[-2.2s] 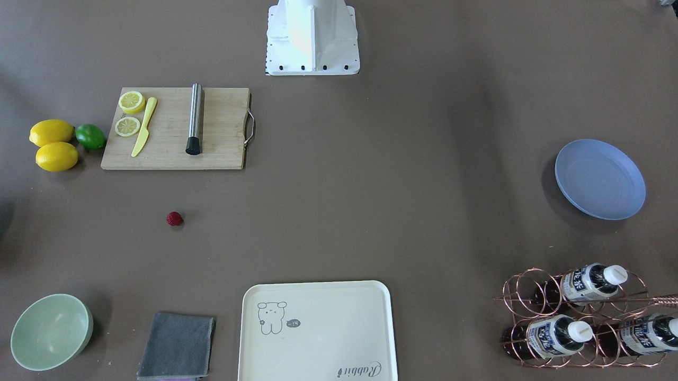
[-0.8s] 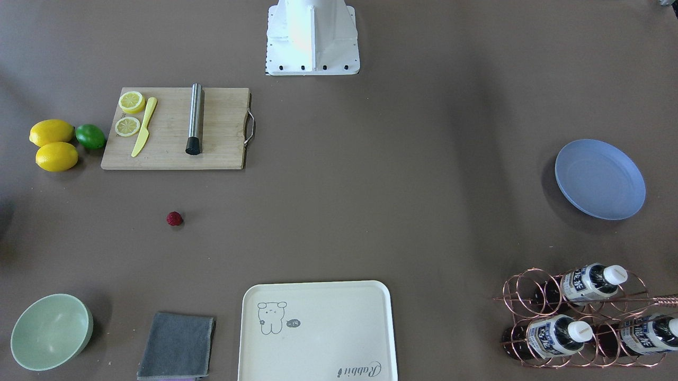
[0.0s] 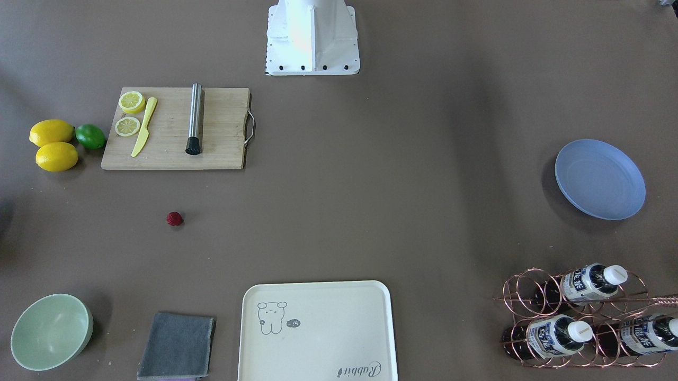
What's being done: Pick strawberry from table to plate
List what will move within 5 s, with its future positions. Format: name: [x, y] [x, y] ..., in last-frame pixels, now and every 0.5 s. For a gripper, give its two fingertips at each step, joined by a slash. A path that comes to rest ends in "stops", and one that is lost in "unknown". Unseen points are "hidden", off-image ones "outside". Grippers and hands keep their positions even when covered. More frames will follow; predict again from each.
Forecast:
blue plate: [600, 179] [600, 179] [600, 179] [600, 179] [600, 179] [600, 179] [600, 178] [601, 176] [582, 179] [557, 183] [475, 179]
robot's left gripper: outside outside outside/[662, 157] outside/[649, 170] [671, 176]/[639, 172] [664, 177]/[632, 173] [656, 177]/[627, 173] [641, 178]/[633, 177] [634, 179]/[631, 178] [604, 178]/[603, 178] [515, 168]/[514, 168]
robot's right gripper: outside outside outside outside outside outside outside outside outside outside [76, 172]/[32, 186]

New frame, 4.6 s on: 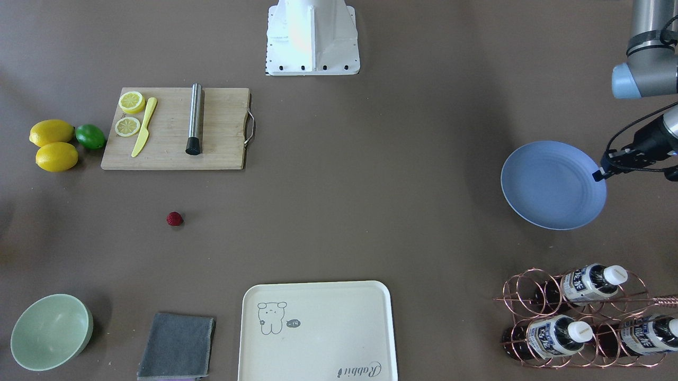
blue plate: [553, 184] [465, 177] [406, 167] [347, 157] [311, 151] stops
red strawberry: [175, 219] [175, 219] [175, 219] [175, 219] [178, 219] [186, 219] [195, 218] [225, 201] [269, 174] [308, 149] [309, 151]
robot's left gripper: [592, 176]/[591, 176] [499, 169]/[498, 169] [407, 164]/[405, 164] [360, 143]/[359, 143] [353, 137]/[352, 137] [352, 136]/[350, 136] [365, 134]/[344, 137] [426, 160]/[400, 162] [502, 178]/[474, 178] [517, 180]/[489, 180] [521, 177]/[492, 178]
robot's right gripper: outside [89, 176]/[46, 189] [149, 195]/[107, 206] [174, 210]/[135, 220] [189, 211]/[152, 221] [187, 214]/[164, 221] [193, 218]/[179, 222] [248, 196]/[235, 199] [303, 160]/[291, 162] [317, 149]/[305, 152] [318, 151]/[305, 154]

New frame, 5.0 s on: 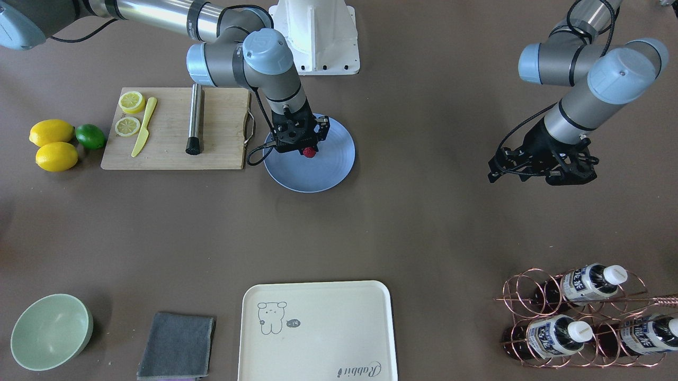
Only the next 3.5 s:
robot's left gripper: [521, 177]/[492, 178] [523, 175]/[494, 176] [586, 176]/[554, 176] outside outside outside stops
robot's right gripper: [318, 151]/[305, 154] [325, 146]/[291, 154] [247, 160]/[206, 169] [64, 179]/[16, 191] outside outside outside outside

